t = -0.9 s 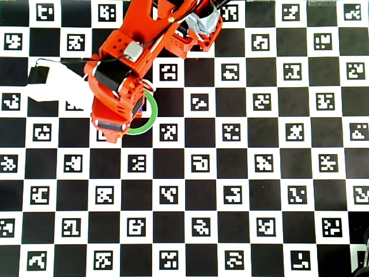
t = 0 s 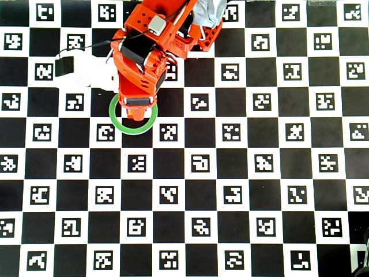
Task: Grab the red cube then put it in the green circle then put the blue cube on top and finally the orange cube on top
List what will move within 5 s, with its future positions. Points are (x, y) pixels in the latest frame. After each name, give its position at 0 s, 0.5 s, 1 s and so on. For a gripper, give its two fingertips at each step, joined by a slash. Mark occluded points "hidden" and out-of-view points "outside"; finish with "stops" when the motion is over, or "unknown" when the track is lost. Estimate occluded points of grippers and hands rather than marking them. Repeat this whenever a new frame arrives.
red robot gripper: (138, 117)/(137, 102) (137, 115)/(136, 99) (135, 113)/(134, 98) (133, 113)/(133, 97) (134, 113)/(133, 97) (135, 129)/(133, 97) (138, 131)/(136, 95) (143, 124)/(141, 88) (151, 118)/(151, 81) (170, 95)/(168, 80) (182, 94)/(179, 86)

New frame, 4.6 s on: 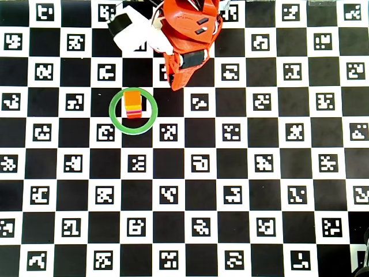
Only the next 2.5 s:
red robot gripper: (174, 89)/(172, 80) (184, 95)/(180, 88) (193, 100)/(189, 95) (195, 102)/(190, 98) stops

